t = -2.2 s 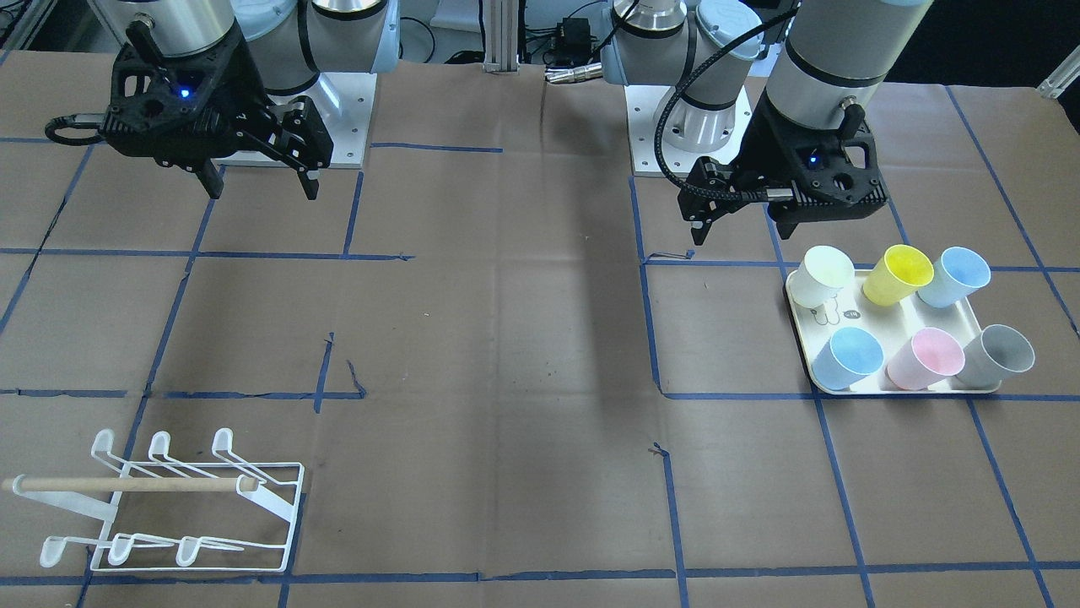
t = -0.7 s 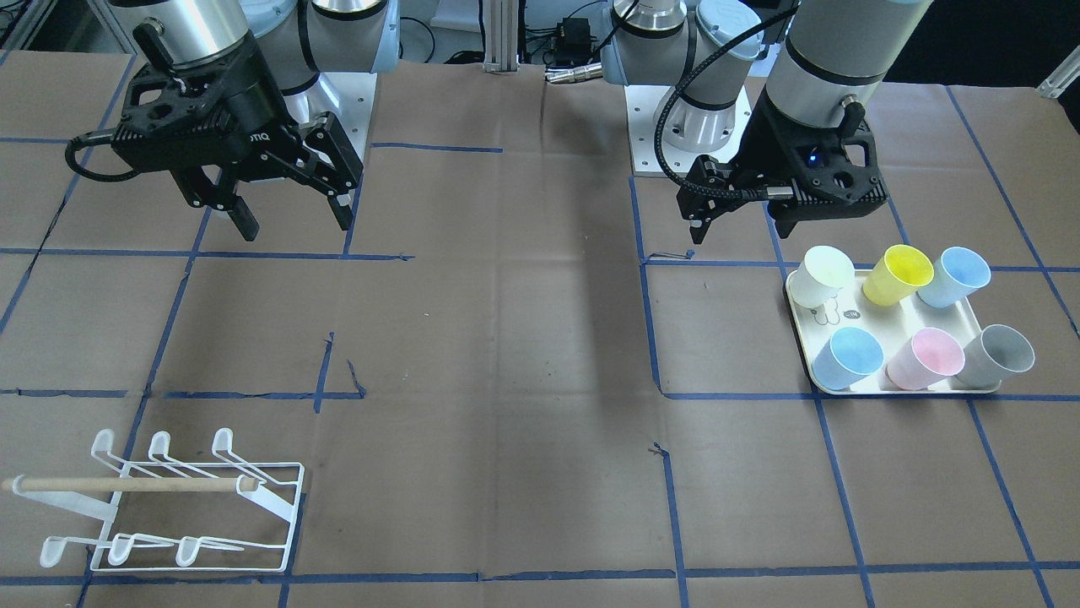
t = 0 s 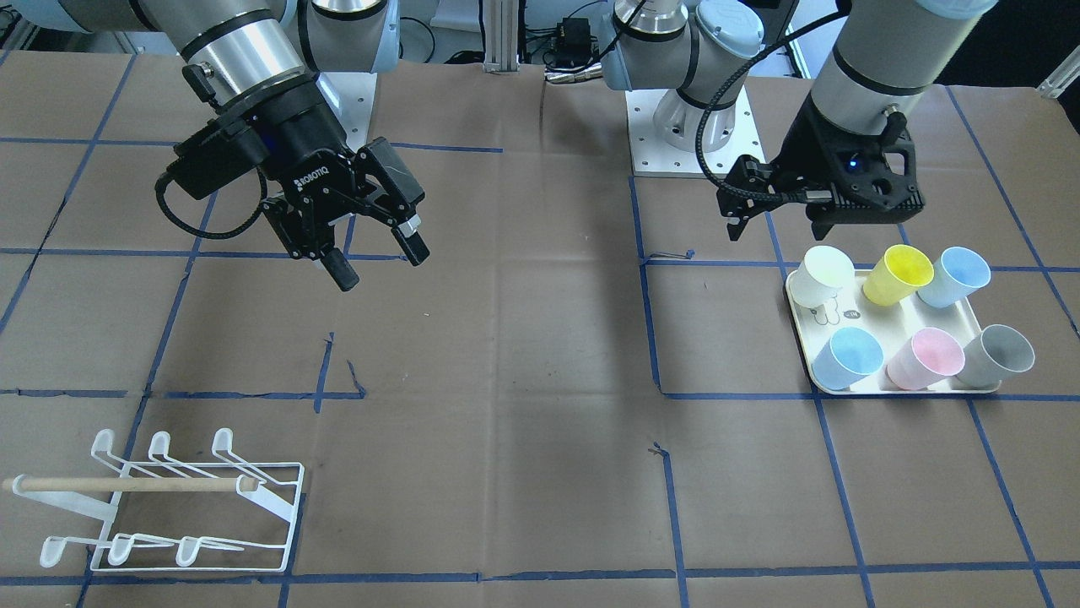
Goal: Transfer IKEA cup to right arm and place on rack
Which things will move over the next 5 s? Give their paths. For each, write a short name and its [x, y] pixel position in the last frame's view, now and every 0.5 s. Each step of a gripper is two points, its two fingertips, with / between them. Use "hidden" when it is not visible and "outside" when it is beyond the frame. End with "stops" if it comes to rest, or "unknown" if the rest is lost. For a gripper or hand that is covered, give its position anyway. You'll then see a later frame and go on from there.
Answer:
light blue cup: [847, 356] [847, 356] [847, 356] [847, 356] [847, 356] [847, 356] [851, 359] [854, 368] [856, 382] [857, 397] [768, 400]
robot's left gripper: [810, 235]/[733, 236] [878, 244]/[807, 243] [874, 285]/[807, 284] [859, 336]/[797, 334] [853, 345]/[796, 343] [854, 338]/[802, 337] [836, 340]/[832, 340] [856, 351]/[854, 351] [921, 347]/[919, 347] [856, 367]/[854, 366] [732, 356]/[730, 355]
robot's right gripper: [420, 260]/[355, 284] [437, 235]/[397, 268] [429, 205]/[412, 244] [425, 206]/[414, 242] [425, 209]/[416, 243] [424, 209]/[416, 243] [425, 209]/[416, 244] [425, 212]/[417, 245] [427, 215]/[418, 248] stops

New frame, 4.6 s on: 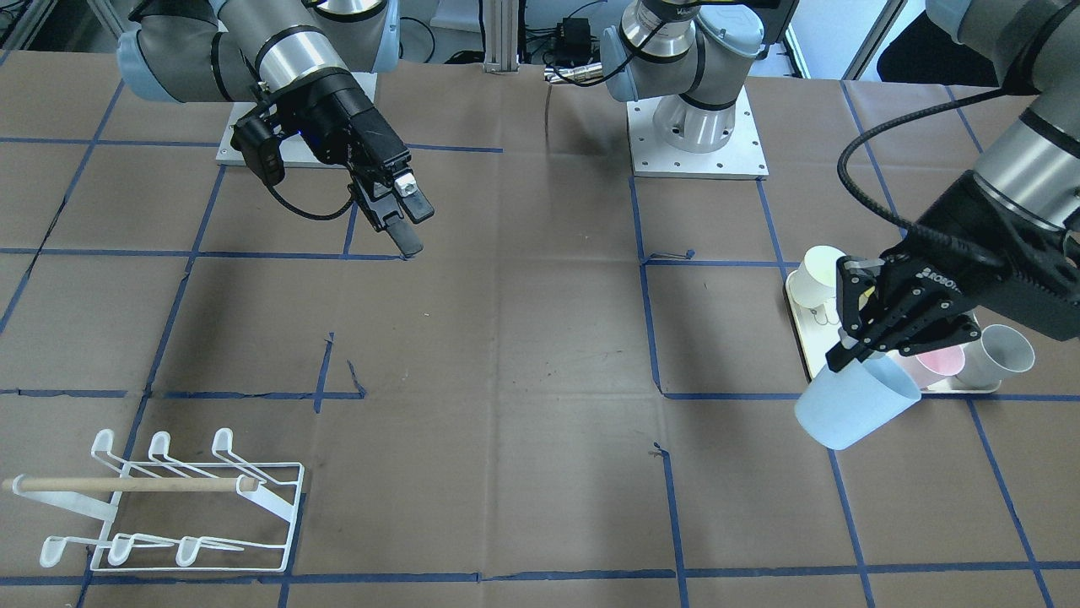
light blue cup: [857, 400] [736, 397] [614, 362] [553, 332] [529, 307] [521, 300] [516, 296] [515, 296] [515, 296] [515, 296] [504, 302]
robot's left gripper: [828, 365]/[827, 365] [691, 355]/[689, 353] [575, 318]/[573, 316] [529, 276]/[528, 275] [522, 268]/[521, 266] [509, 261]/[508, 259] [508, 260]/[507, 258] [509, 260]/[507, 259] [509, 261]/[508, 259] [521, 276]/[500, 248] [552, 285]/[499, 217]
robot's right gripper: [424, 221]/[416, 251] [424, 225]/[415, 254] [423, 238]/[424, 258] [423, 244]/[429, 258] [435, 264]/[439, 275] [464, 293]/[466, 298] [481, 308]/[482, 310] [496, 311]/[495, 312] stops

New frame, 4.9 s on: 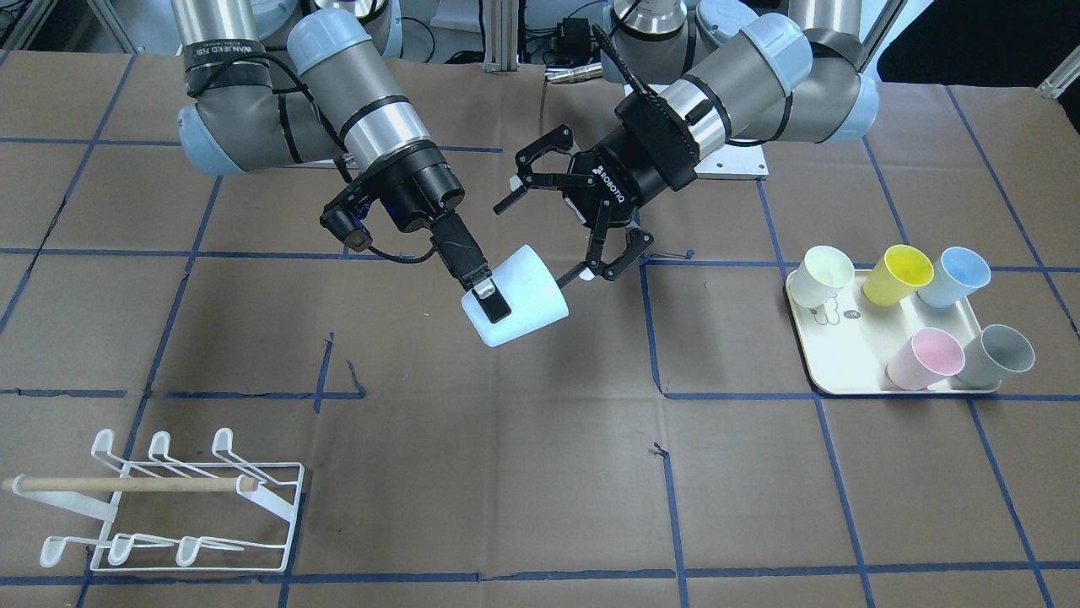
light blue cup: [515, 296] [444, 341] [352, 396] [241, 460] [165, 513] [139, 549] [154, 549] [173, 553] [192, 557] [203, 558] [201, 556]
robot's left gripper: [547, 285]/[497, 220] [627, 302]/[566, 240] [725, 352]/[655, 315] [763, 330]/[688, 322] [782, 235]/[704, 237] [806, 189]/[729, 188] [850, 175]/[786, 172] [867, 192]/[808, 187] [854, 238]/[799, 235] [835, 267]/[784, 264] [832, 272]/[784, 269]
robot's right gripper: [501, 317]/[499, 318] [454, 351]/[449, 356] [340, 397]/[323, 407] [254, 456]/[206, 461] [170, 535]/[100, 538] [151, 563]/[80, 563] [171, 562]/[106, 560] [184, 563]/[121, 562] [206, 554]/[118, 553] [233, 534]/[140, 538] [280, 433]/[187, 448]

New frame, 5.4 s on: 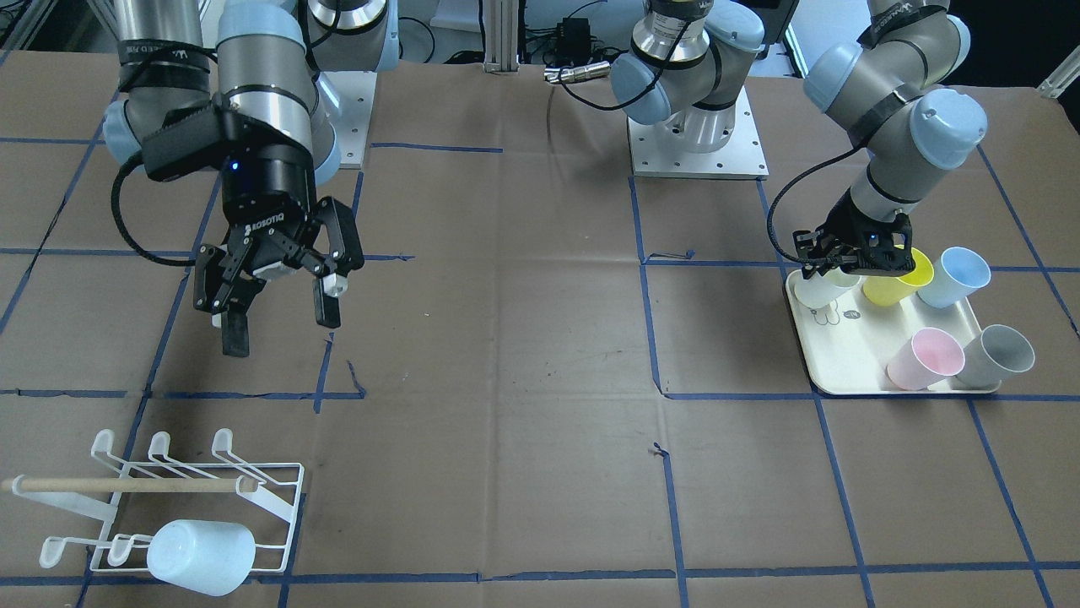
white cup: [825, 280] [844, 305] [862, 329] [879, 353] [749, 340] [635, 324] [584, 306] [563, 290] [553, 282] stops
robot's left gripper: [819, 275]/[800, 274] [858, 278]/[857, 278] [954, 276]/[952, 276] [862, 326]/[860, 325] [727, 311]/[726, 309] [626, 285]/[624, 283] [573, 263]/[572, 261] [553, 247]/[552, 246] stops
robot's right gripper: [323, 331]/[239, 359] [371, 243]/[298, 285] [410, 231]/[362, 276] [429, 232]/[409, 274] [433, 232]/[433, 268] [433, 240]/[451, 263] [436, 260]/[454, 272] [450, 261]/[466, 271] [481, 254]/[490, 261] [507, 255]/[510, 259] [529, 270]/[532, 270]

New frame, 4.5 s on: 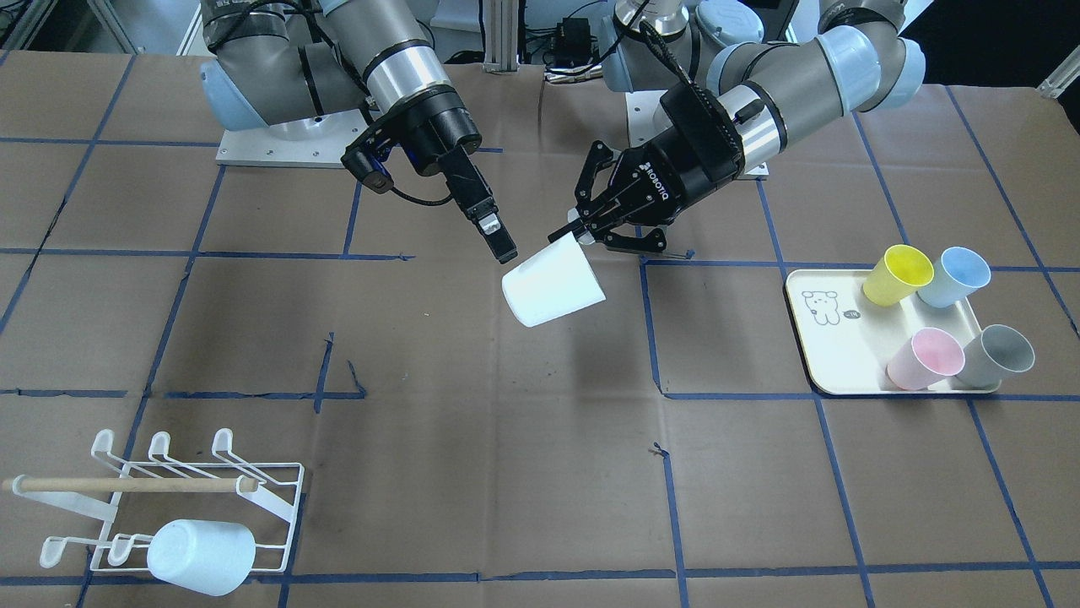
white cup: [553, 282] [553, 282] [553, 282] [553, 282] [553, 282] [553, 281] [552, 281] [484, 318] [392, 370] [277, 417] [160, 463]
robot's left gripper: [551, 246]/[551, 244] [552, 245]/[551, 243] [552, 244]/[551, 242] [552, 244]/[551, 243] [552, 245]/[551, 243] [559, 256]/[545, 232] [588, 270]/[545, 201] [690, 301]/[635, 233] [804, 348]/[739, 303] [816, 309]/[746, 307] [804, 232]/[725, 238]
robot's right gripper: [506, 255]/[509, 259] [528, 269]/[531, 269] [537, 292]/[539, 287] [539, 298]/[541, 292] [542, 301]/[543, 297] [545, 300]/[545, 296] [543, 301]/[544, 298] [506, 332]/[509, 329] [403, 384]/[404, 382] [260, 447]/[227, 450] [122, 487]/[65, 484]

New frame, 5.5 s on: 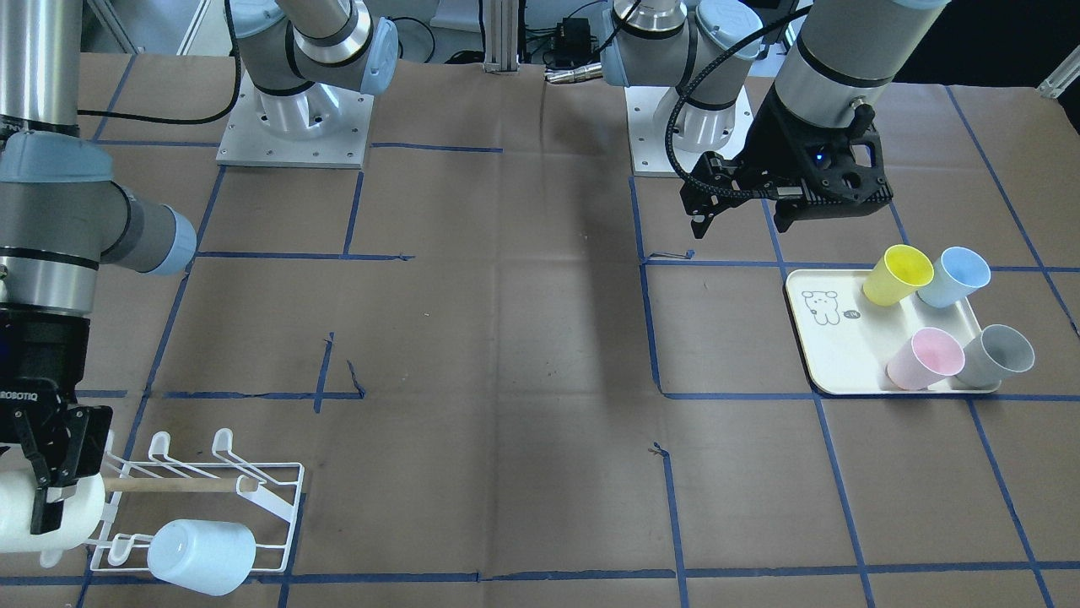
white cup: [37, 512] [32, 530] [27, 548] [29, 552] [36, 547] [48, 547] [61, 549] [73, 551] stops
robot's left gripper: [776, 227]/[701, 233] [778, 240]/[702, 242] stops
robot's right gripper: [42, 526]/outside [5, 565]/outside [14, 576]/outside [39, 569]/outside [54, 560]/outside [44, 561]/outside [14, 550]/outside [65, 468]/outside [149, 381]/[70, 379] [210, 312]/[129, 306] [276, 233]/[193, 223]

